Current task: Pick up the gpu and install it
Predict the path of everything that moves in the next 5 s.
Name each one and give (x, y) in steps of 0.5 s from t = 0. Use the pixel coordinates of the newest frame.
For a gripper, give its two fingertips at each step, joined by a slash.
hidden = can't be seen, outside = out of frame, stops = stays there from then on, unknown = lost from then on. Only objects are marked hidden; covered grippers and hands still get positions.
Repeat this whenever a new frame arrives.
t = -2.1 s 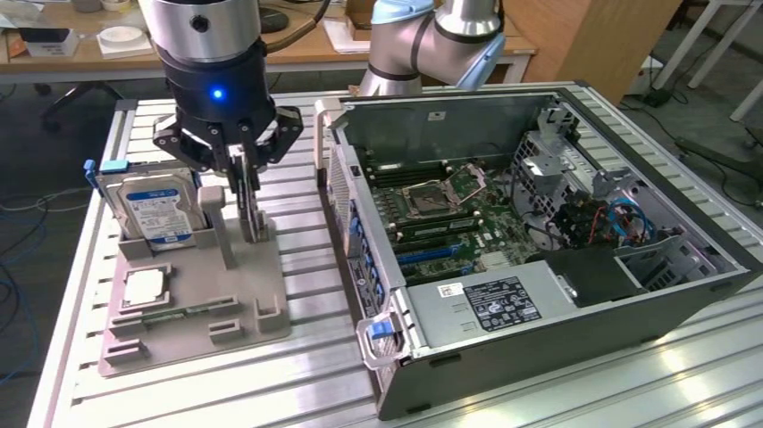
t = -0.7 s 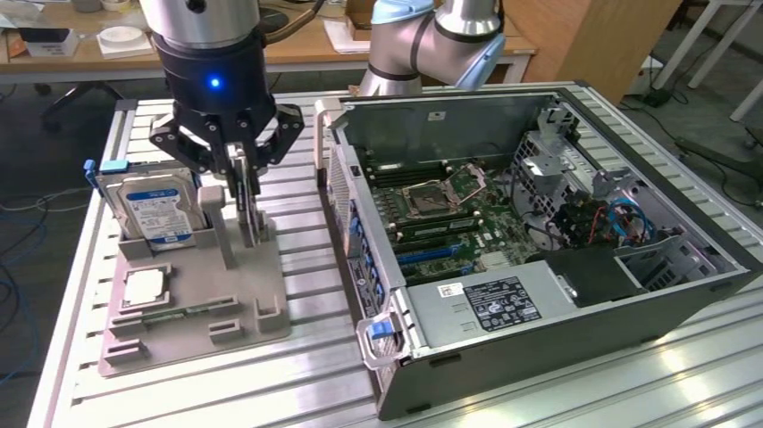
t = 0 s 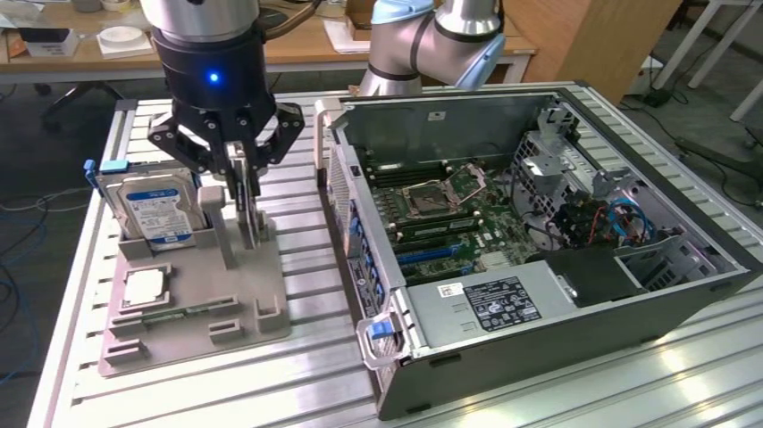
graphics card: (248, 199) (246, 195) (245, 191) (245, 188) (244, 186) (243, 182) (242, 176) (240, 170) (239, 164) (238, 158) (237, 152)
gripper: (254, 195)/(238, 197) (254, 192)/(237, 194) (253, 187)/(236, 190) (252, 184)/(235, 186) (252, 185)/(235, 187) (251, 181)/(234, 183) (250, 175)/(233, 177) (250, 170)/(232, 172) (249, 165)/(231, 167) (248, 160)/(230, 162) (247, 155)/(228, 157)

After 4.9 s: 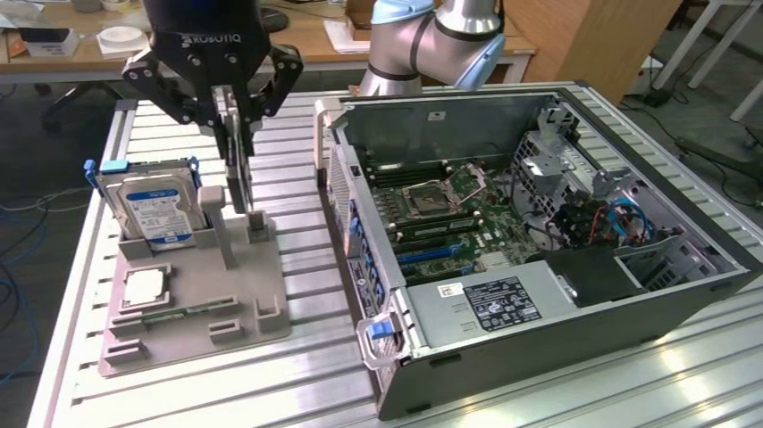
graphics card: (237, 153) (236, 147) (234, 141) (233, 136) (232, 130) (232, 126) (231, 121) (231, 117) (230, 113) (239, 112) (248, 110)
gripper: (247, 156)/(229, 158) (246, 151)/(228, 153) (245, 146)/(226, 148) (244, 141)/(225, 143) (243, 135)/(224, 137) (242, 129)/(223, 131) (241, 123)/(221, 125) (241, 120)/(221, 122) (242, 120)/(222, 121) (251, 118)/(231, 120) (259, 118)/(239, 119)

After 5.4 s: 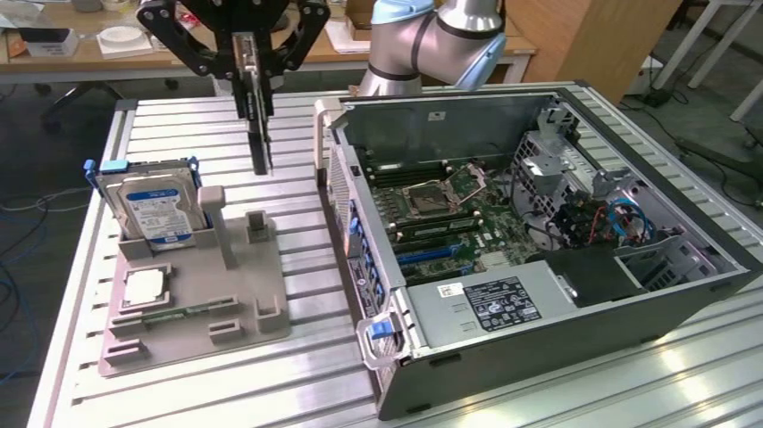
graphics card: (255, 109) (264, 108) (272, 107) (281, 107) (289, 106) (297, 105) (304, 105) (311, 104) (319, 104) (325, 103) (331, 103)
gripper: (266, 117)/(246, 119) (273, 116)/(254, 118) (281, 116)/(262, 117) (288, 115)/(270, 117) (295, 114)/(276, 116) (301, 114)/(283, 116) (309, 113)/(290, 115) (315, 113)/(297, 115) (321, 112)/(303, 114) (327, 112)/(309, 113) (332, 111)/(315, 113)

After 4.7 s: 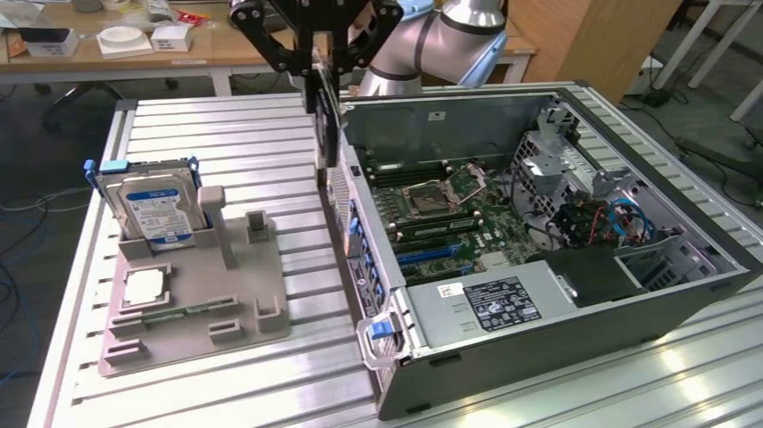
graphics card: (328, 103) (334, 103) (340, 103) (346, 103) (350, 103) (356, 104) (362, 104) (368, 104) (374, 104) (380, 105) (386, 105)
gripper: (329, 112)/(312, 113) (335, 111)/(317, 113) (340, 111)/(322, 113) (345, 110)/(327, 112) (350, 110)/(333, 112) (355, 110)/(338, 111) (361, 109)/(344, 111) (366, 109)/(349, 110) (372, 108)/(355, 110) (377, 108)/(360, 109) (382, 107)/(366, 109)

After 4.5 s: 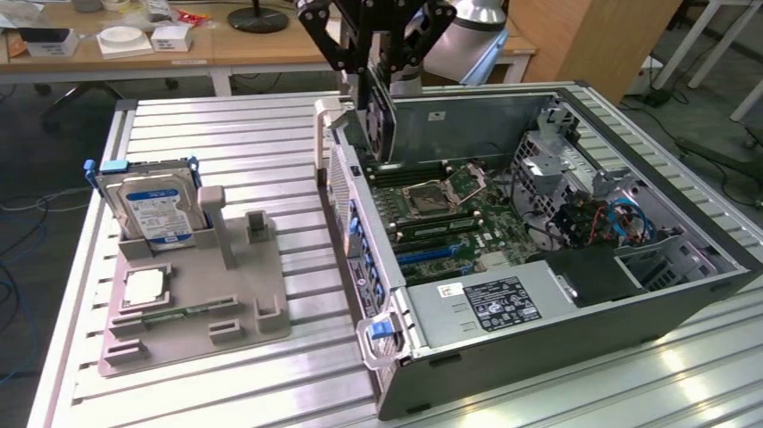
graphics card: (380, 105) (386, 105) (391, 105) (397, 105) (402, 105) (408, 105) (413, 105) (418, 105) (424, 105) (429, 105) (434, 105)
gripper: (377, 108)/(360, 109) (382, 107)/(366, 109) (387, 107)/(371, 109) (393, 107)/(377, 108) (398, 106)/(382, 108) (403, 106)/(387, 107) (408, 105)/(392, 107) (412, 105)/(397, 107) (417, 105)/(401, 106) (422, 104)/(406, 106) (426, 104)/(411, 105)

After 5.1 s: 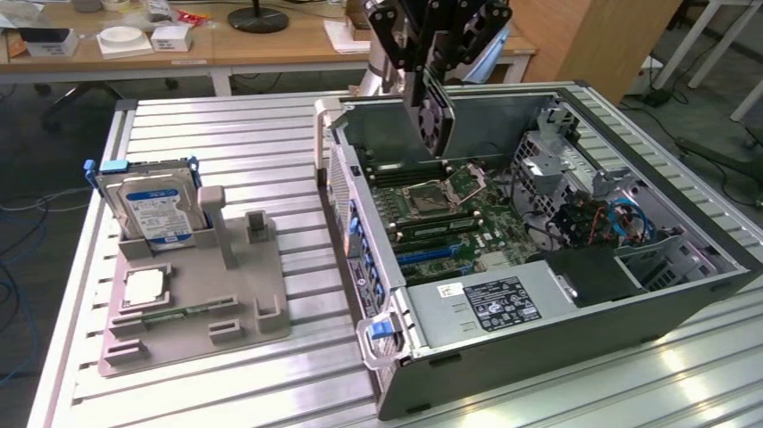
graphics card: (435, 105) (440, 105) (445, 105) (451, 105) (457, 105) (463, 106) (469, 106) (474, 107) (480, 107) (486, 107) (491, 107)
gripper: (427, 104)/(412, 105) (432, 103)/(417, 105) (436, 103)/(421, 105) (441, 103)/(426, 104) (446, 103)/(431, 104) (454, 104)/(439, 106) (457, 104)/(443, 106) (464, 104)/(449, 105) (470, 103)/(456, 105) (476, 103)/(461, 105) (481, 103)/(467, 104)

